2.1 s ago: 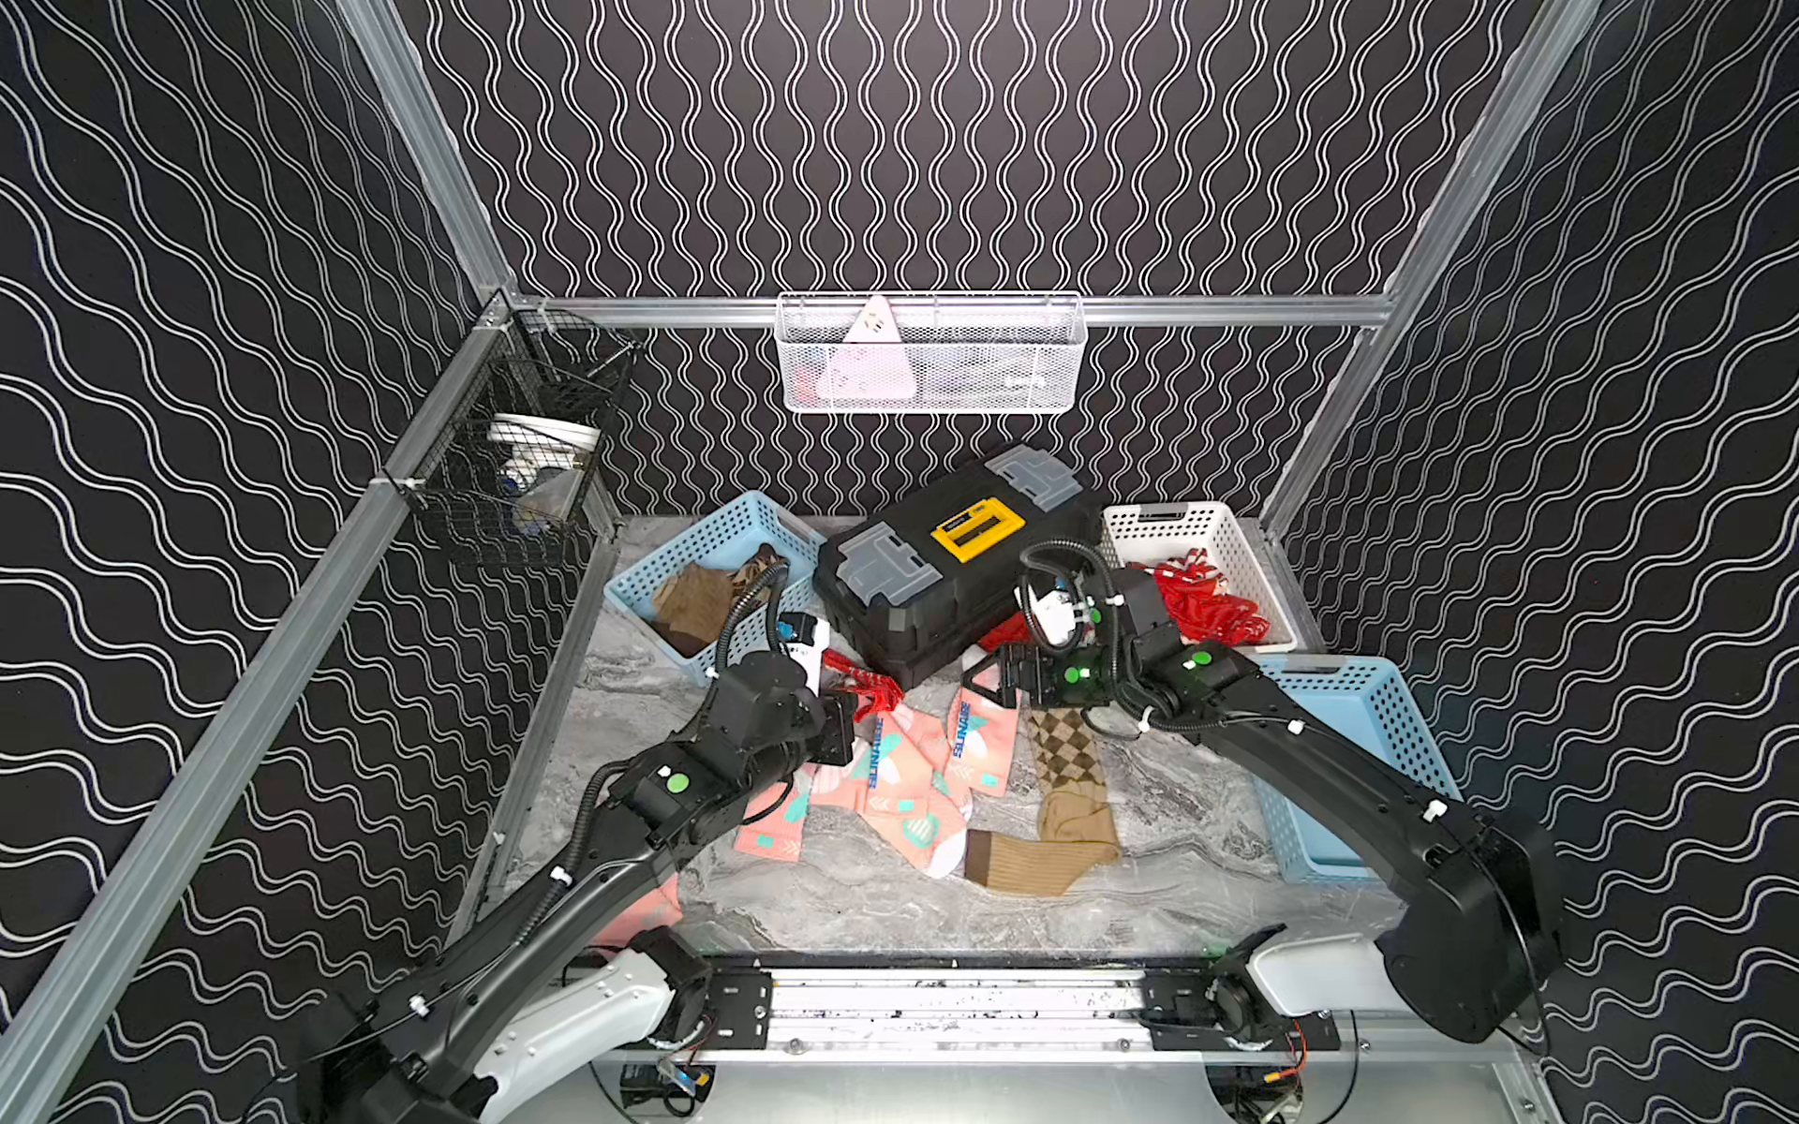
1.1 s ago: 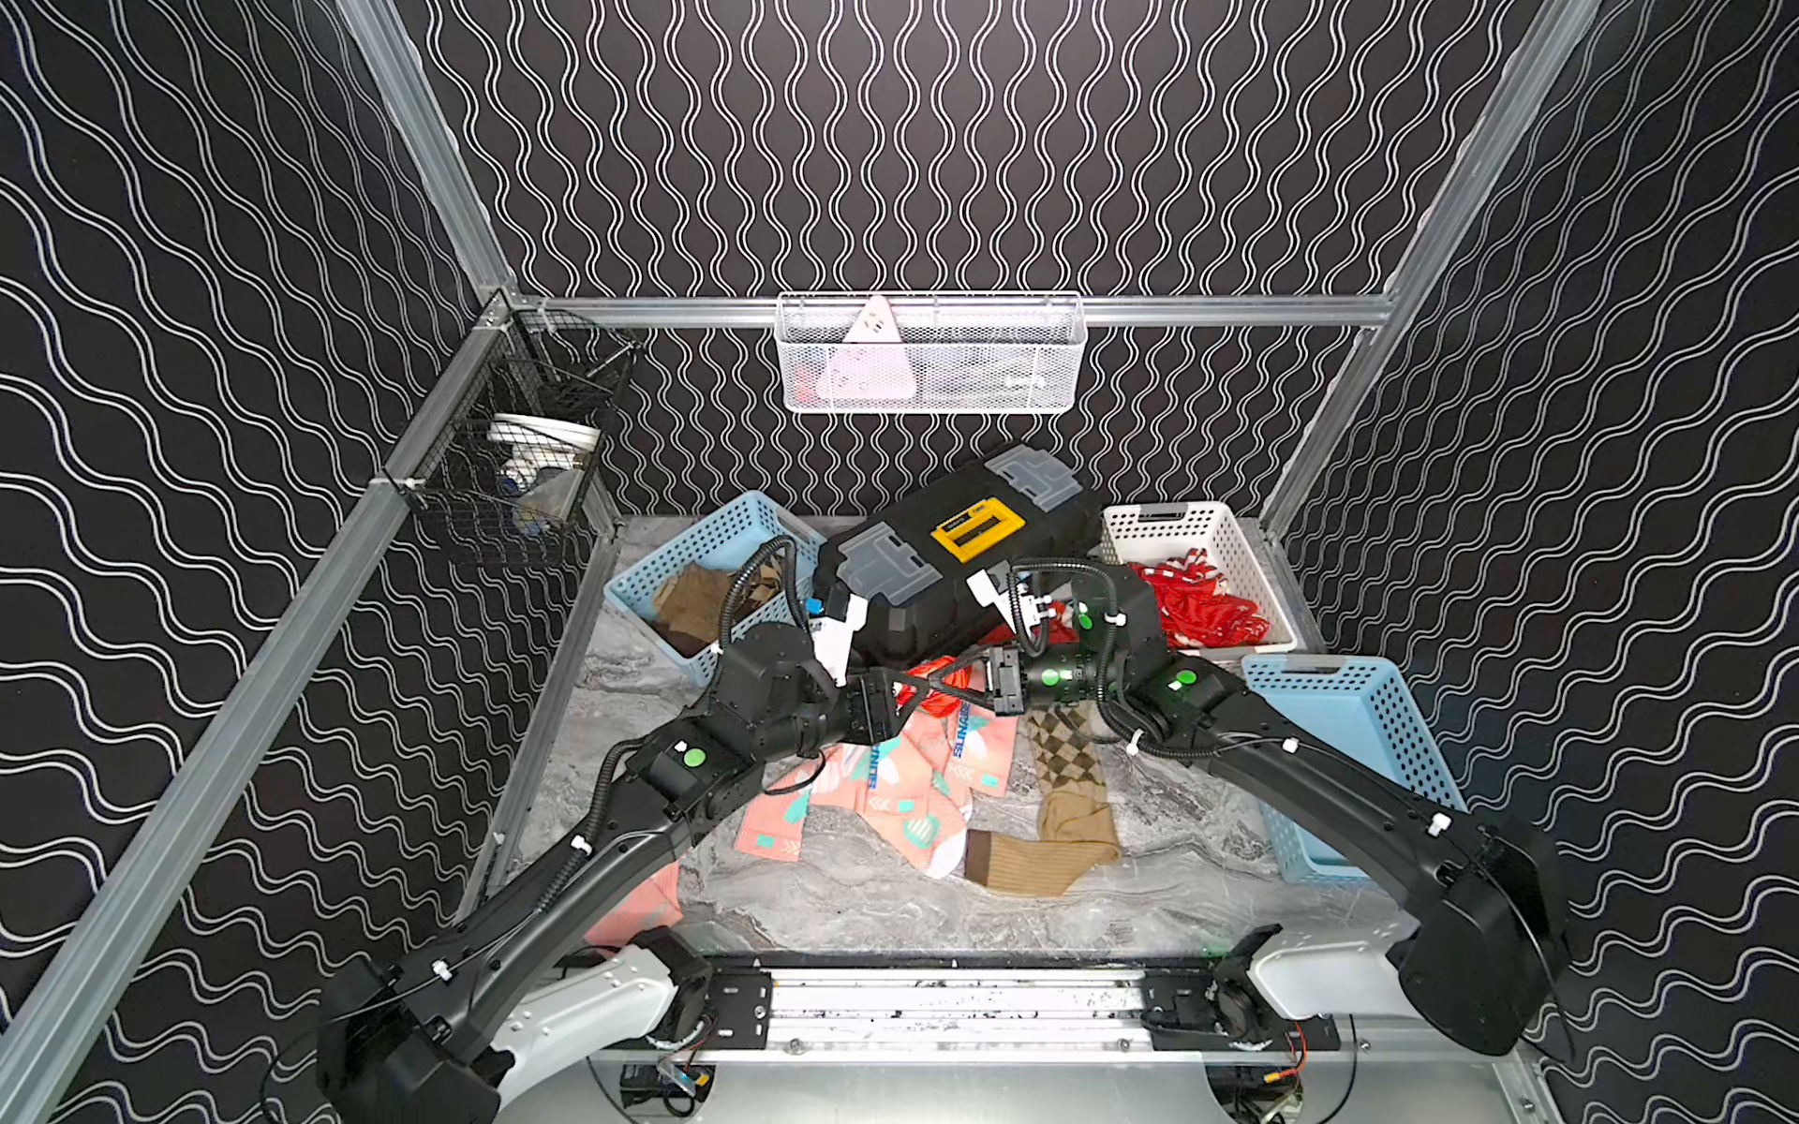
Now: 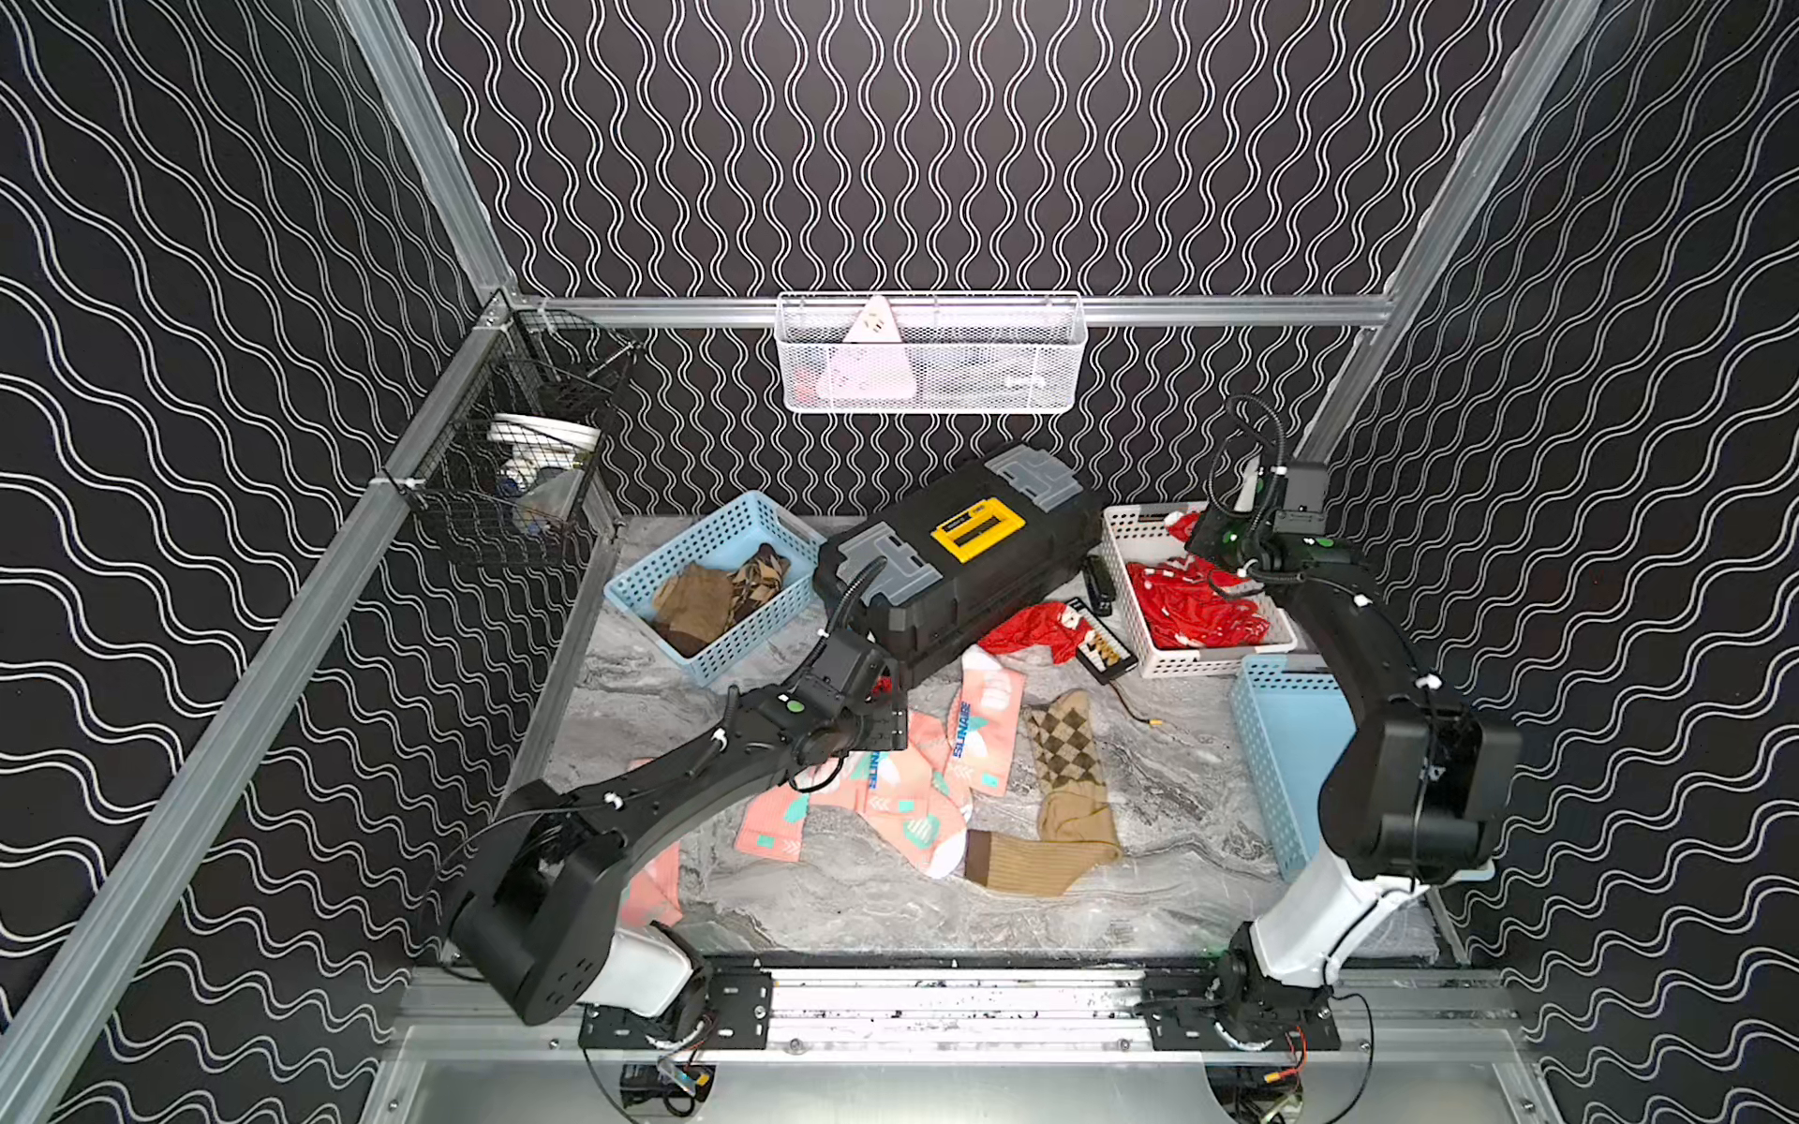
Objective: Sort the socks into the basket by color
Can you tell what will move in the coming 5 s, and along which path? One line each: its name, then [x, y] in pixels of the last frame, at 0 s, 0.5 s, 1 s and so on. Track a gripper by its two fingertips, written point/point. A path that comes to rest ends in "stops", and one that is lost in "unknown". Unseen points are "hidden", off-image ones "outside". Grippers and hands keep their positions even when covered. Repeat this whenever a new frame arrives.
red sock: [1195, 551] [1181, 588] [1181, 593] [1181, 593] hidden [1181, 593] stops
red sock: [880, 688] hidden hidden [860, 679] [873, 690] [881, 698] [899, 700] [908, 697] [930, 674] [1013, 645] [1093, 619]
pink sock with blue lettering: [902, 759] [902, 759] [902, 757] [900, 763] [899, 776] [907, 784] [919, 790] [919, 790] [894, 823] stops
robot's left gripper: [850, 717]/[904, 717] [845, 713]/[899, 714] [843, 708]/[892, 708] [859, 706]/[861, 706] [858, 705]/[861, 705] [884, 720]/[887, 720] [901, 720]/[904, 720] [904, 718]/[908, 718] [874, 723]/[914, 727] stops
robot's right gripper: [1201, 530]/[1204, 532] [1178, 595]/[1181, 596] [1153, 584]/[1188, 602] [1109, 578]/[1162, 598] [1047, 608]/[1106, 623] [923, 684]/[969, 686] [893, 702]/[916, 706] [905, 704]/[906, 704] [939, 667]/[942, 667] [1098, 541]/[1102, 542] [1175, 516]/[1179, 517]

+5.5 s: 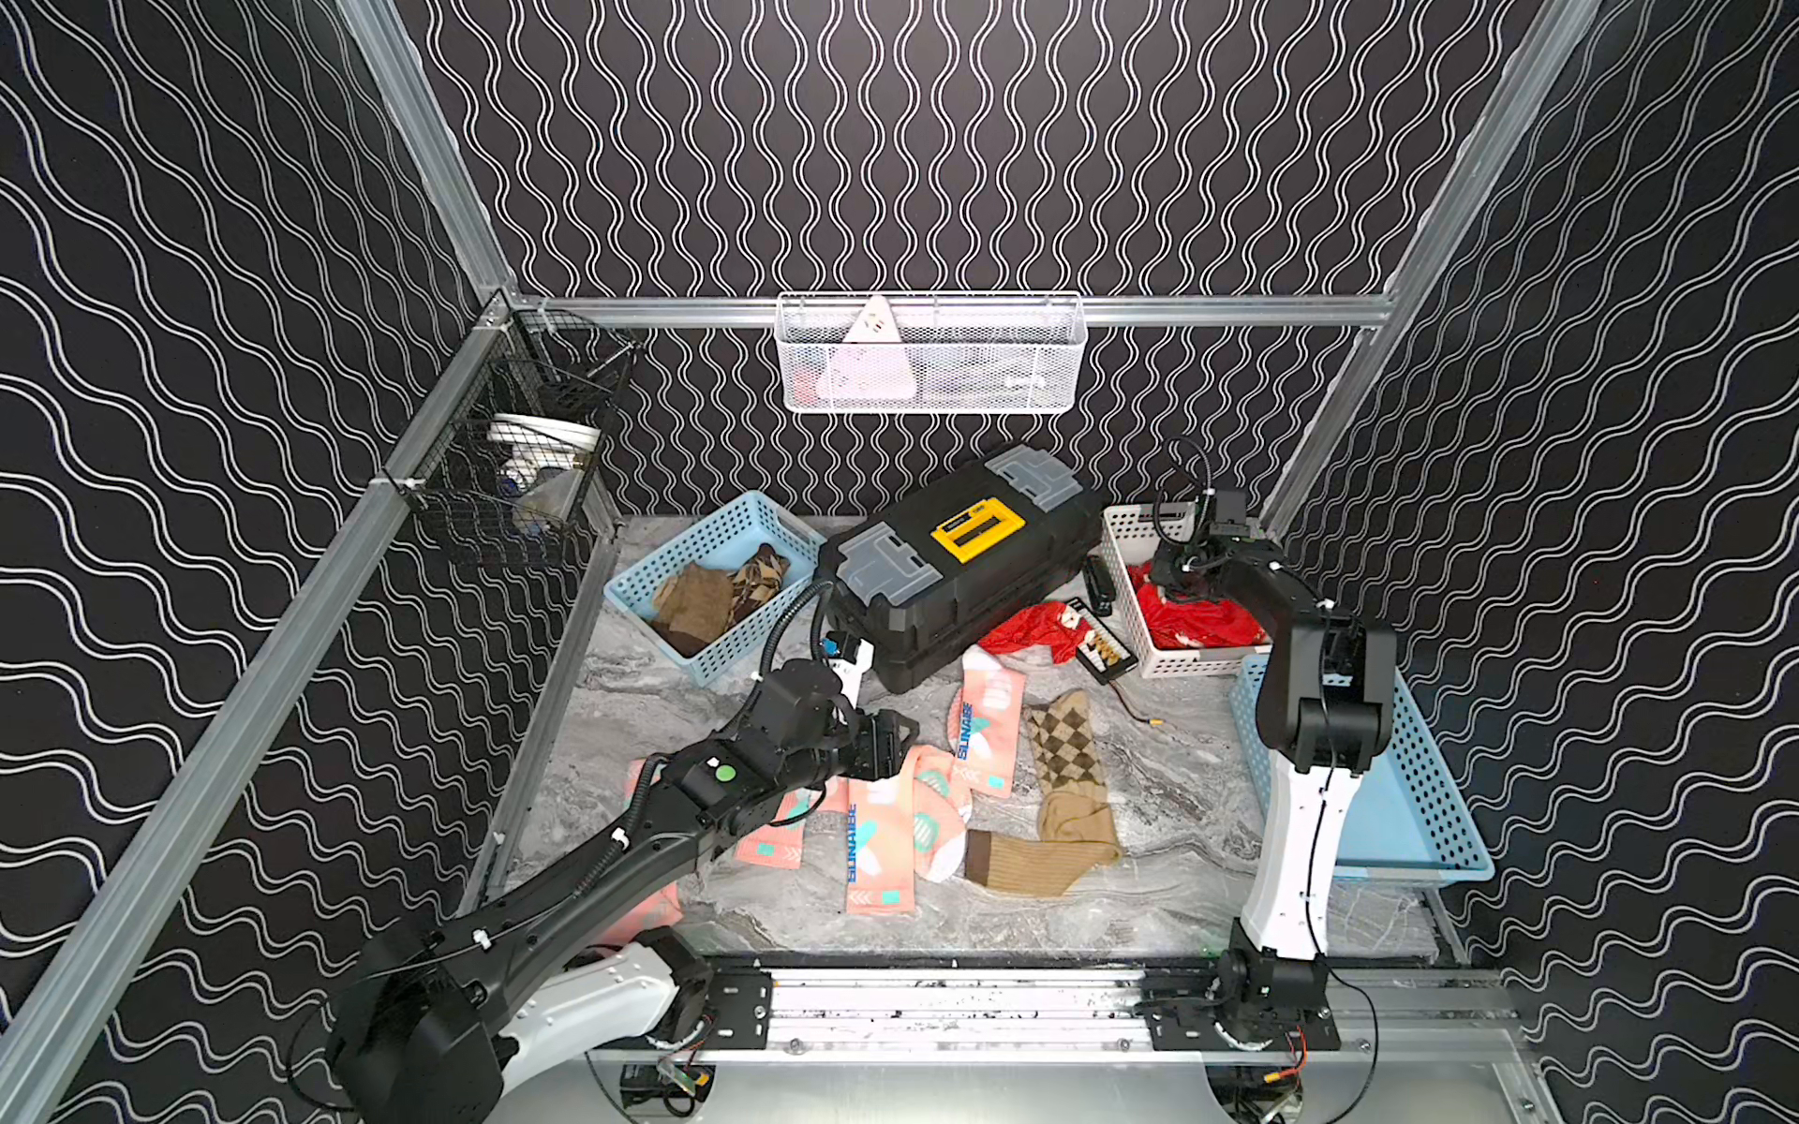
red sock: [1034, 629] [1034, 629] [1034, 629] [1034, 629] [1032, 629] [1045, 614] [1108, 571] [1163, 533] [1158, 570] stops
robot's right gripper: [1163, 569]/[1173, 573] [1158, 533]/[1201, 549] [1074, 568]/[1118, 578] [1060, 613]/[1095, 619] [1069, 620]/[1072, 621] [1079, 593]/[1082, 594] [1109, 544]/[1112, 544] [1195, 493]/[1198, 494] [1170, 586]/[1172, 587] [1161, 559]/[1199, 576] [1114, 553]/[1174, 575]

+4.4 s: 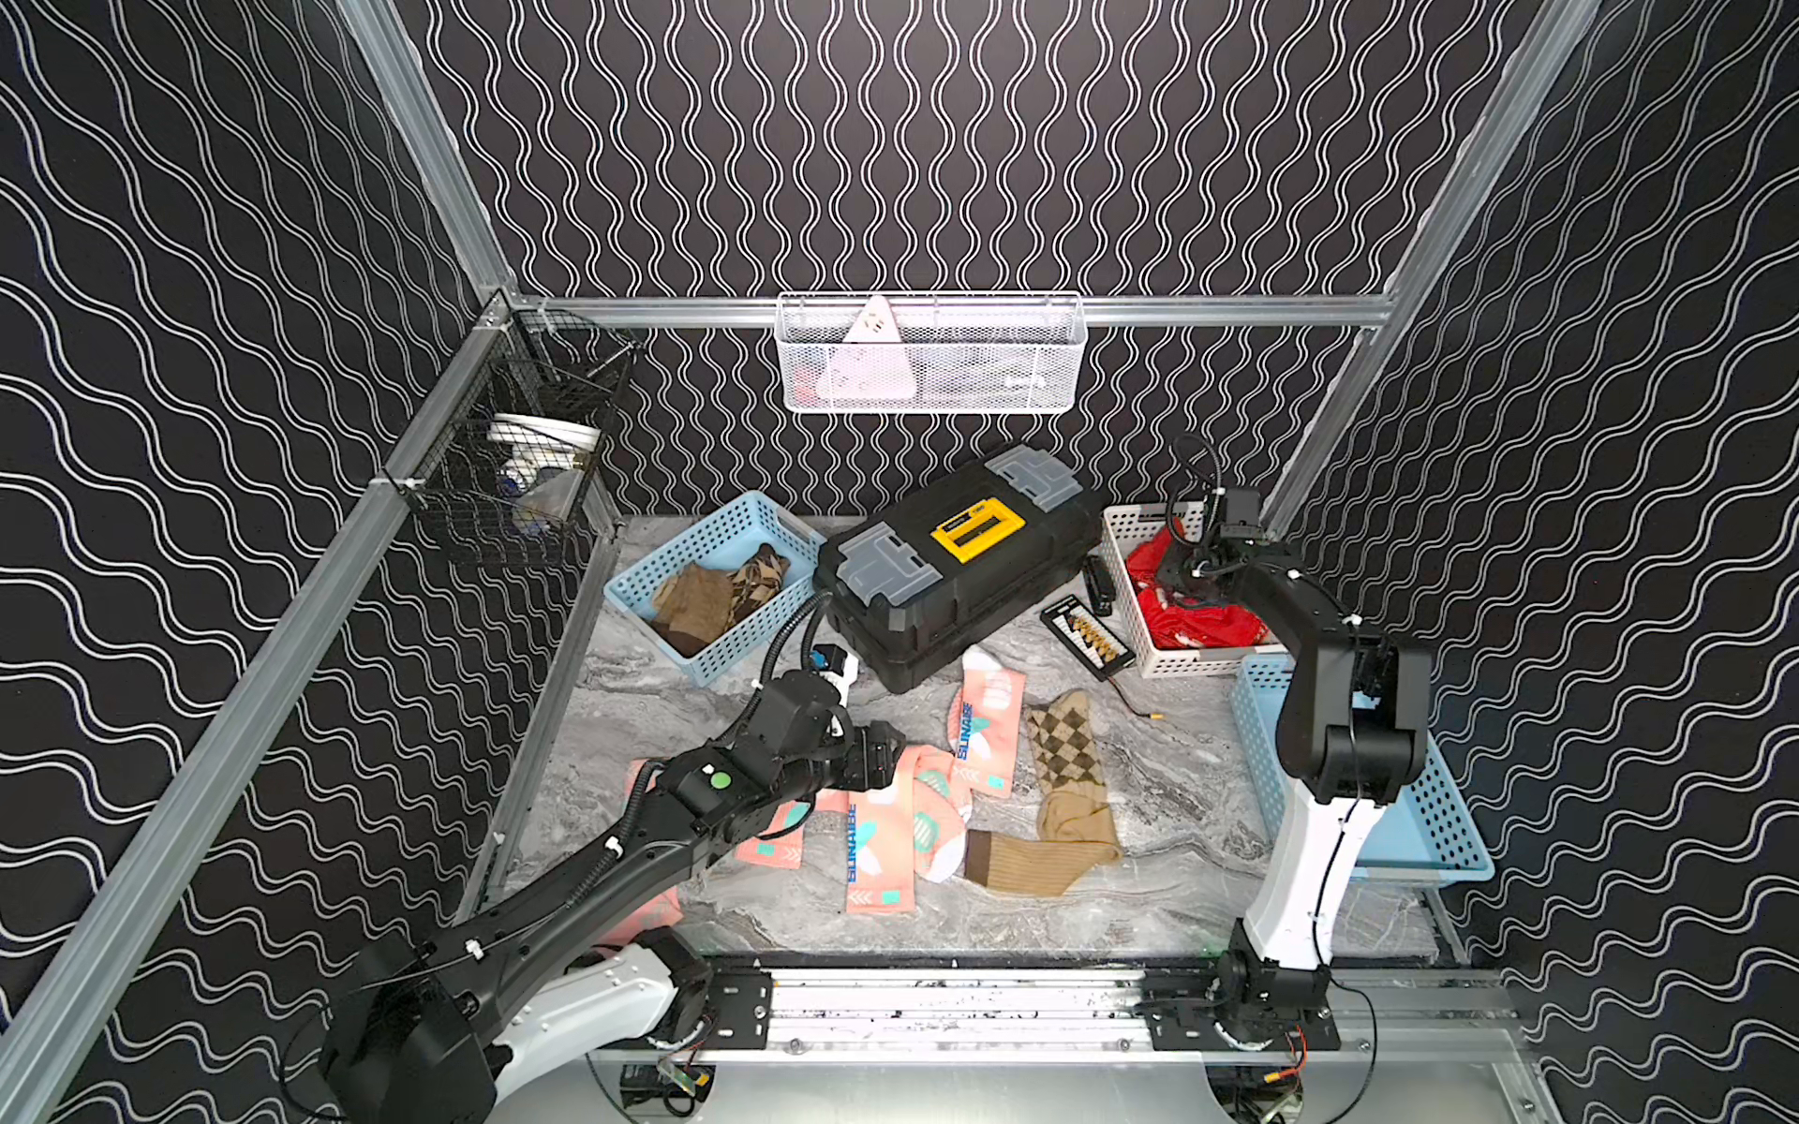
pink sock with blue lettering: [984, 722] [984, 722] [984, 722] [984, 722] [984, 722] [983, 724] [982, 726] [997, 717] [1028, 705] [1178, 716] hidden
robot's left gripper: [853, 737]/[905, 742] [862, 747]/[914, 753] [864, 752]/[917, 760] [859, 756]/[912, 764] [858, 757]/[911, 765] [854, 756]/[908, 763] [853, 756]/[907, 763] [854, 756]/[908, 763] [852, 760]/[906, 767] [864, 758]/[917, 768] [876, 758]/[928, 769]
robot's right gripper: [1163, 568]/[1188, 580] [1129, 545]/[1187, 569] [1056, 613]/[1119, 625] [1000, 739]/[1063, 733] [982, 757]/[1044, 748] [970, 736]/[1030, 728] [966, 745]/[1006, 739] [991, 719]/[997, 719] [1019, 703]/[1025, 702] [1183, 698]/[1191, 700] [1302, 704]/[1309, 709]

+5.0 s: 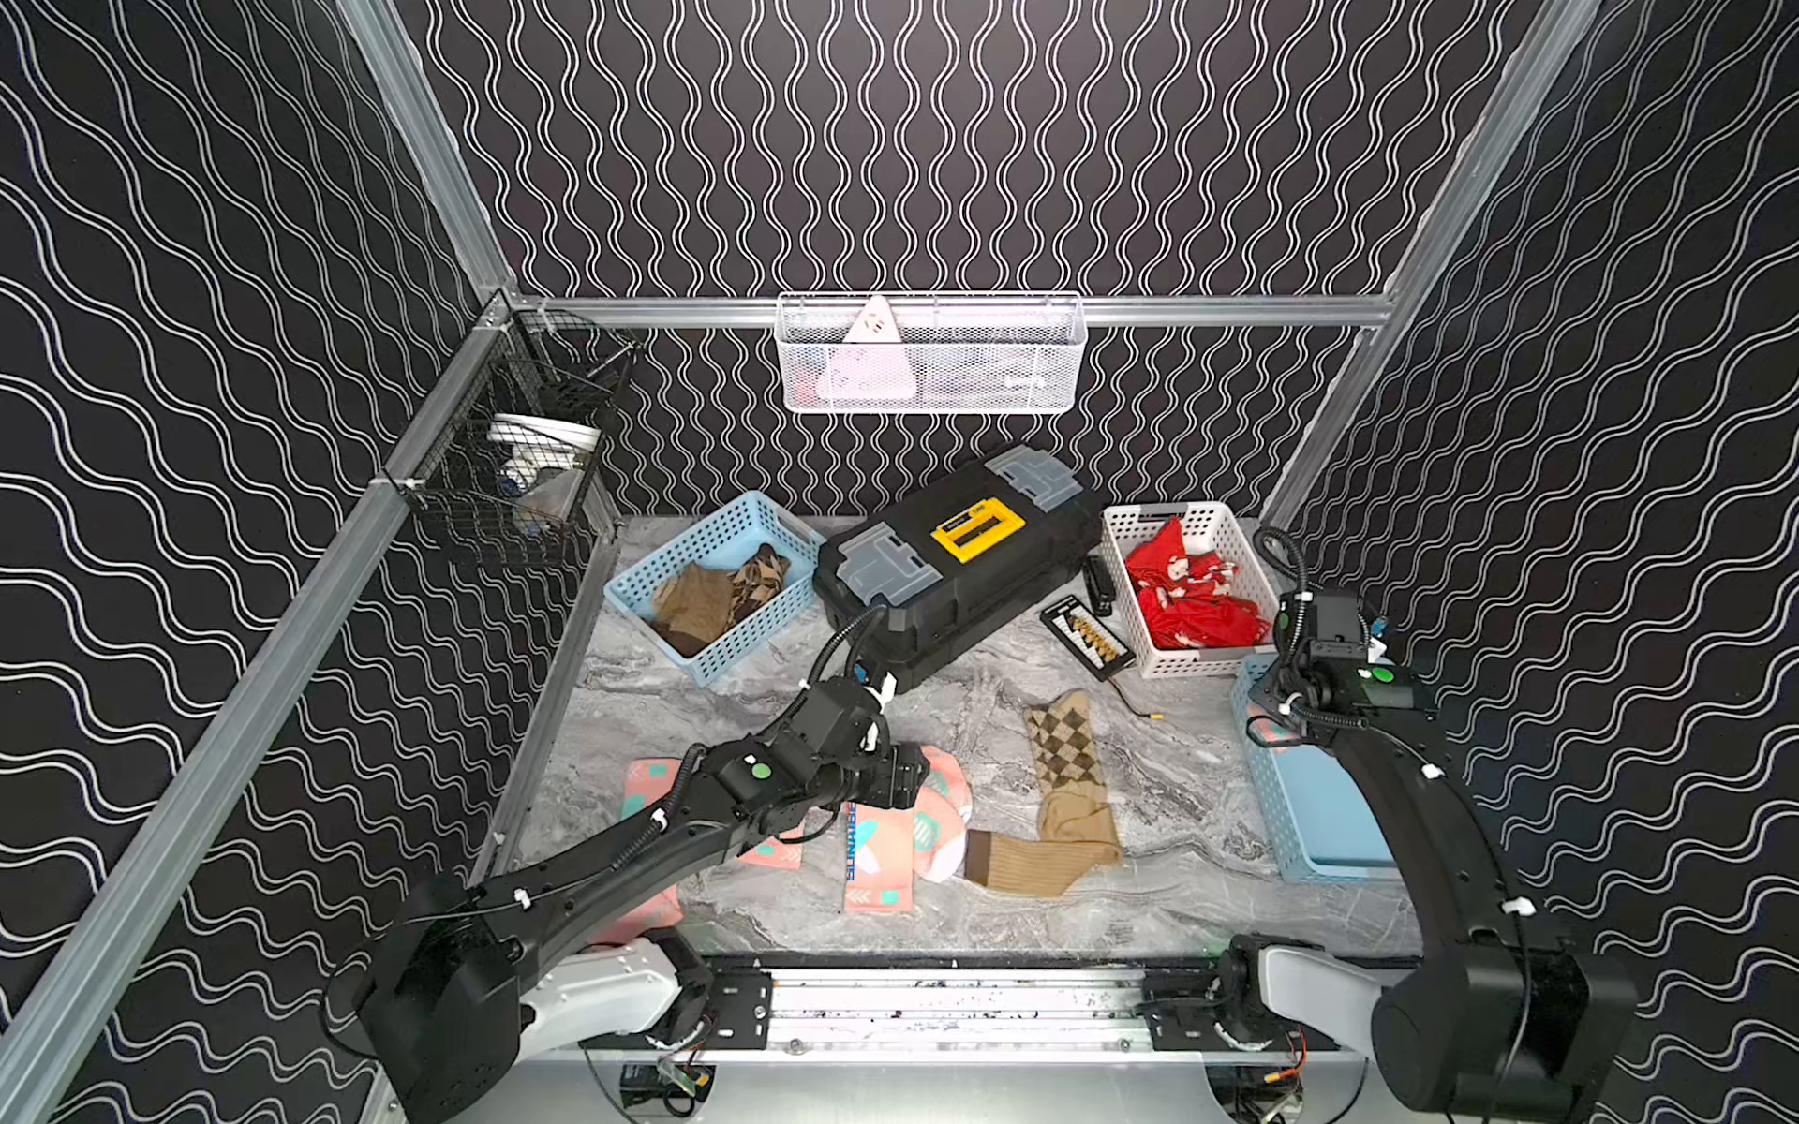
pink sock with blue lettering: [894, 823] [894, 823] [894, 823] [894, 823] [894, 823] [894, 823] [894, 823] [910, 821] [920, 803] [948, 770] [945, 762]
light blue basket: [1355, 764] [1355, 764] [1318, 767] stops
robot's left gripper: [876, 758]/[928, 769] [880, 765]/[931, 776] [882, 765]/[932, 775] [883, 762]/[935, 773] [878, 761]/[930, 772] [861, 777]/[927, 787] [853, 760]/[919, 771] [899, 754]/[908, 755] [918, 745]/[920, 746] [935, 738]/[936, 738] [940, 729]/[942, 730]
robot's right gripper: [1302, 704]/[1309, 709] [1297, 742]/[1303, 748] [1251, 749]/[1257, 755] [1274, 728]/[1280, 734] [1247, 709]/[1296, 761] [1181, 658]/[1241, 705] [1122, 662]/[1184, 698] [1112, 667]/[1172, 701] [1077, 678]/[1132, 706] [995, 705]/[1033, 717] [952, 743]/[962, 744]

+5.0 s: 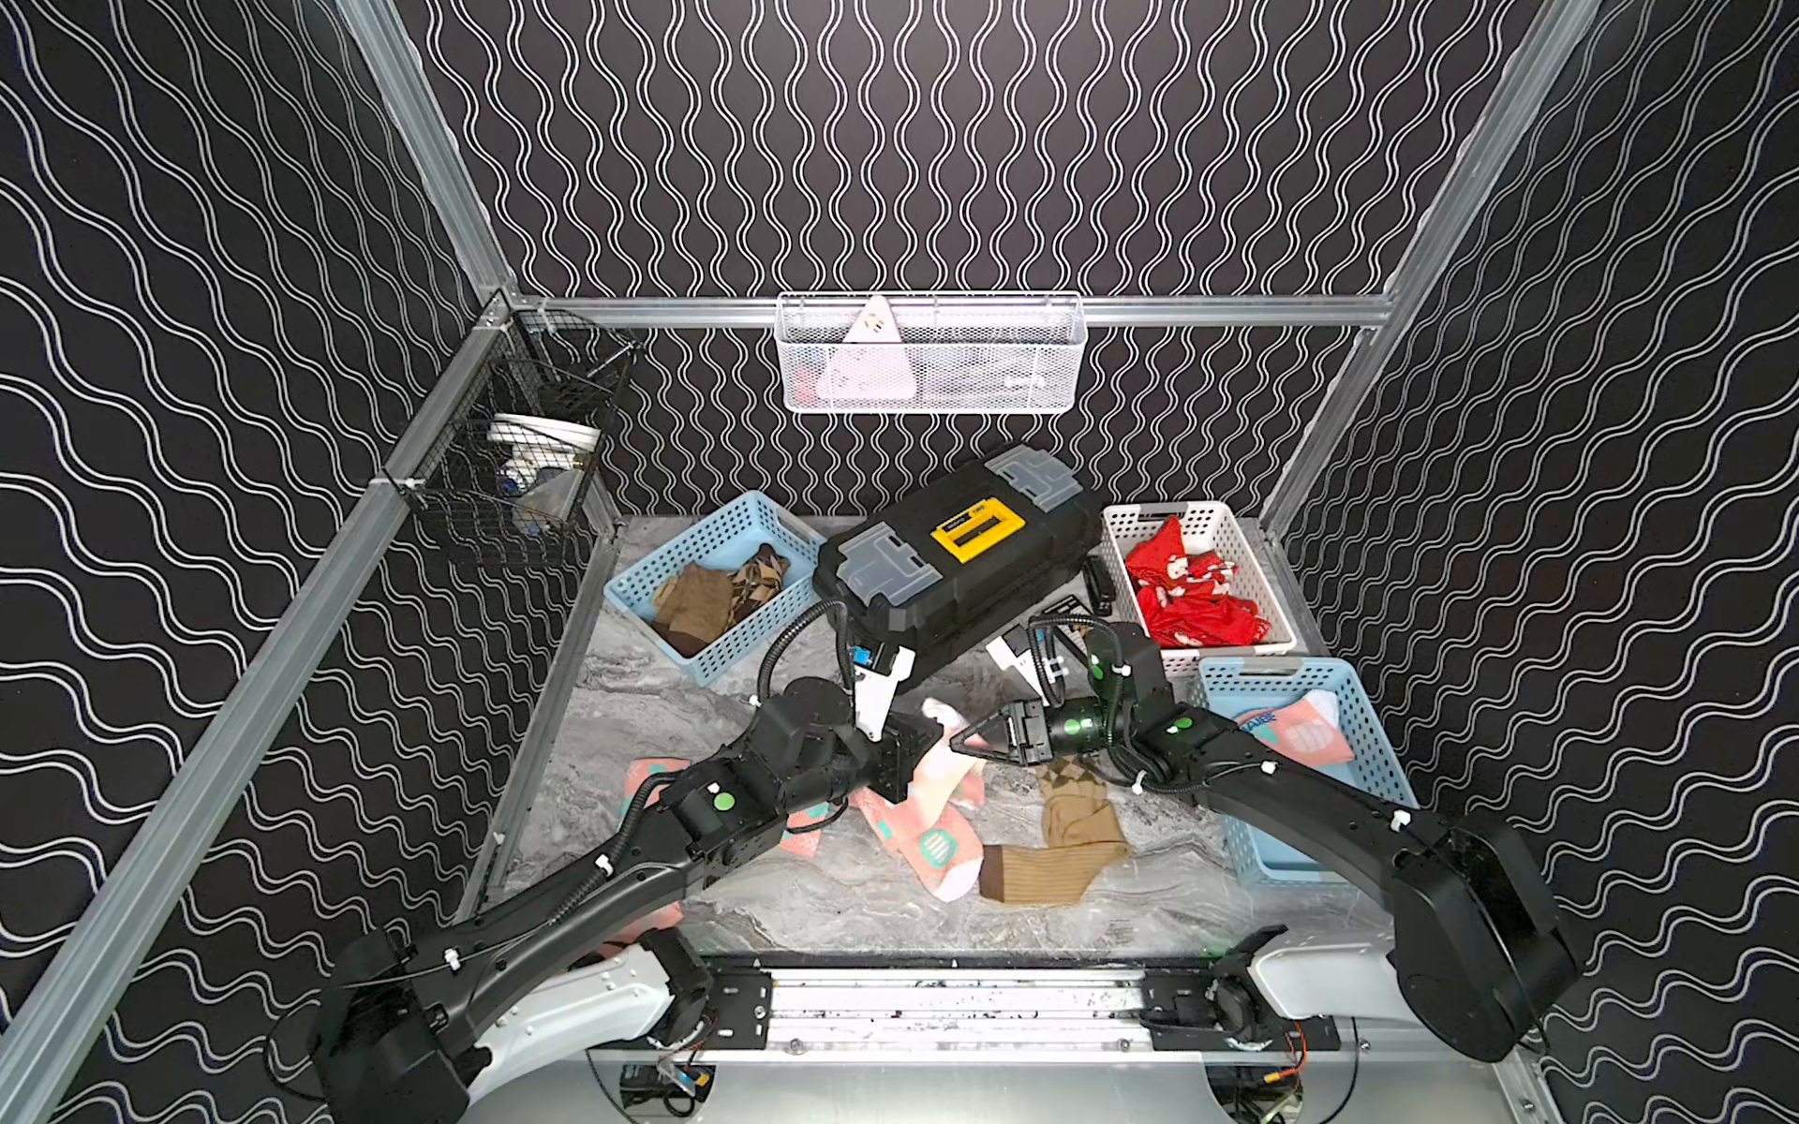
pink sock with blue lettering: [944, 762] [955, 728] [1030, 687] [1139, 651] [1192, 639] [1220, 670] [1249, 716] [1266, 754] [1279, 773] stops
robot's left gripper: [940, 729]/[942, 730] [934, 722]/[949, 729] [905, 715]/[951, 734] [882, 726]/[933, 742] [877, 731]/[927, 746] [882, 733]/[933, 750] [881, 733]/[931, 752] [882, 738]/[933, 757] [860, 757]/[923, 770] [853, 780]/[915, 790] [869, 780]/[916, 789]
robot's right gripper: [952, 744]/[960, 745] [957, 727]/[958, 727] [1031, 679]/[1034, 679] [1172, 634]/[1175, 636] [1224, 603]/[1227, 606] [1258, 693]/[1260, 697] [1306, 761]/[1308, 764] [1306, 783]/[1315, 798] [1281, 691]/[1331, 762] [1196, 670]/[1254, 724] [1181, 666]/[1239, 716]

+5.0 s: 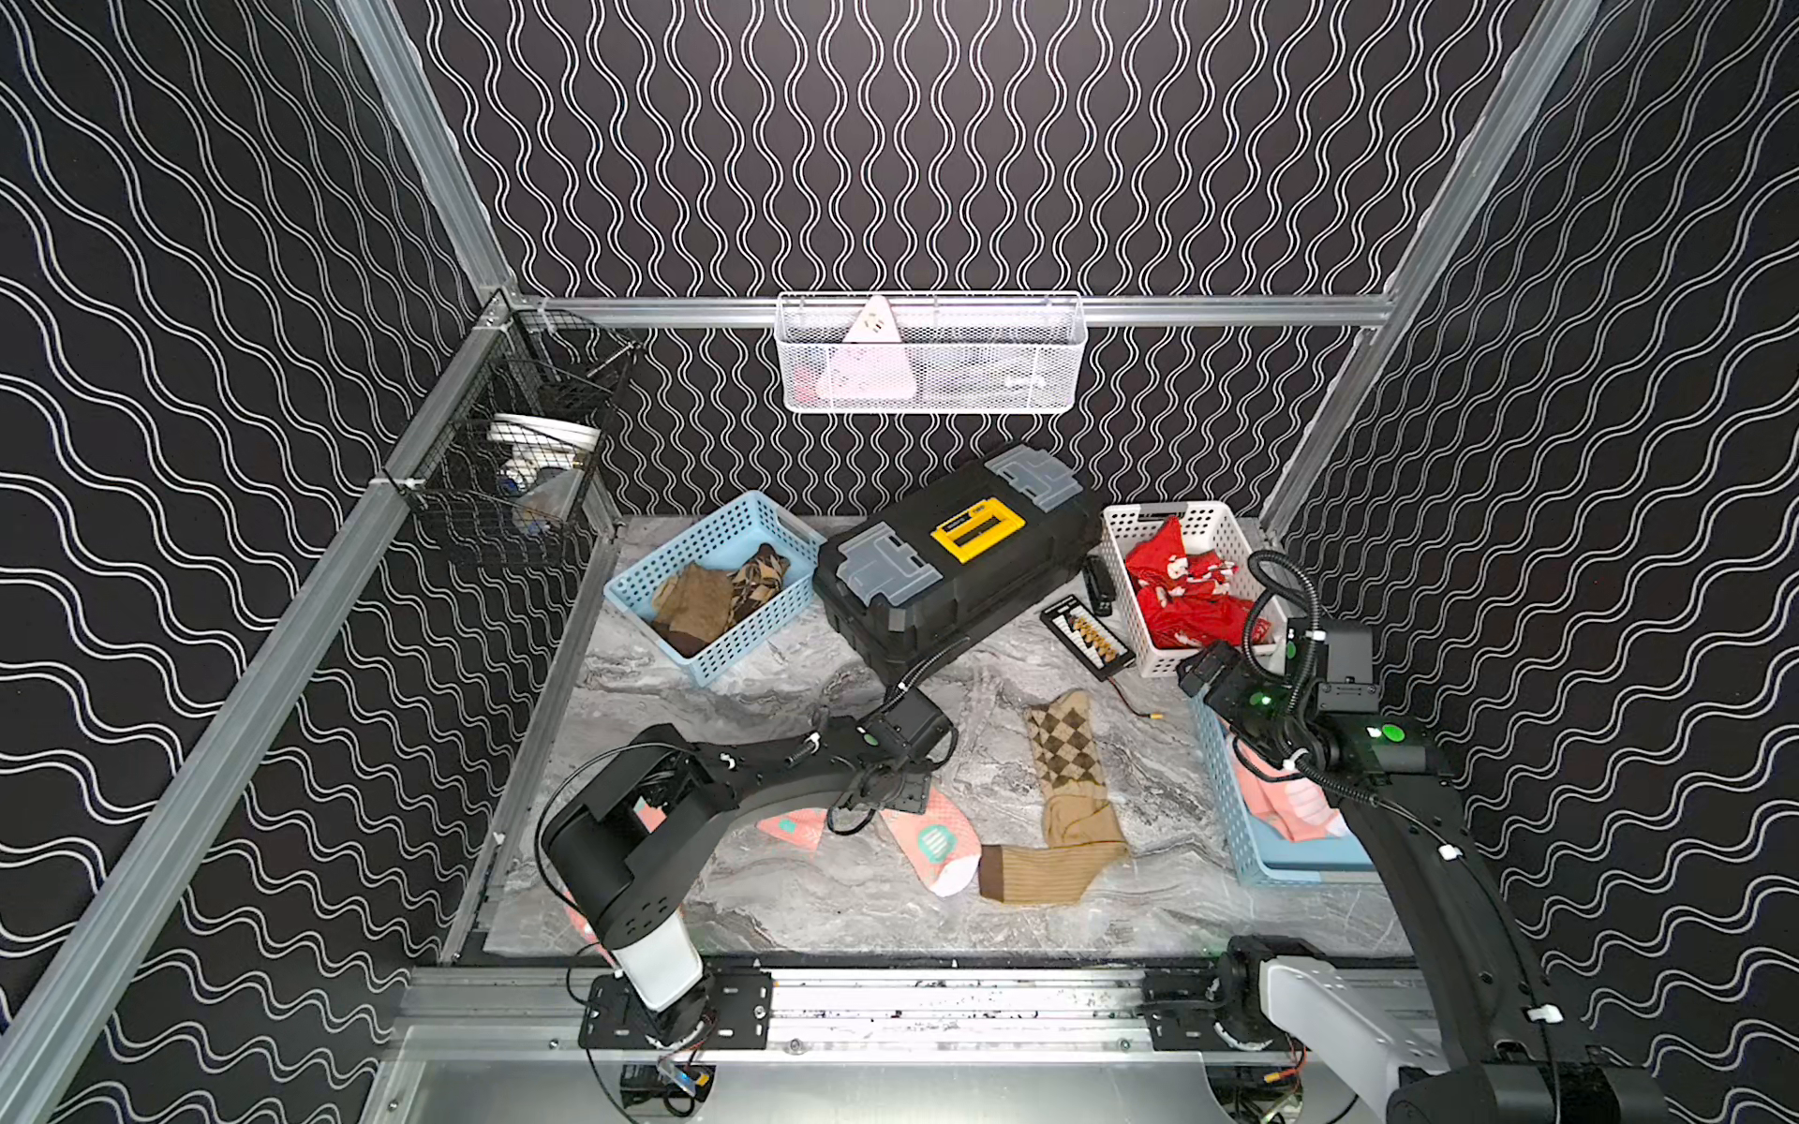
pink sock with mint dots: [883, 821] [891, 832] [933, 812] [973, 815] [988, 803] [991, 789] [1013, 760] [1147, 708] [1276, 739] [1296, 781] [1296, 778]
robot's left gripper: [869, 780]/[916, 789] [894, 785]/[898, 786] [944, 765]/[948, 767] [982, 781]/[984, 784] [999, 759]/[1002, 763] [1000, 738]/[1003, 742] [973, 711]/[1013, 748] [956, 720]/[998, 756] [956, 730]/[998, 767] stops
robot's right gripper: [1181, 666]/[1239, 716] [1169, 664]/[1223, 712] [1091, 666]/[1135, 697] [1019, 679]/[1042, 686] [1014, 703]/[1010, 702] [995, 724]/[995, 722] [1005, 704]/[1006, 703] [1150, 625]/[1154, 627] [1316, 660]/[1321, 663] [1337, 725]/[1341, 729] [1325, 730]/[1329, 735]

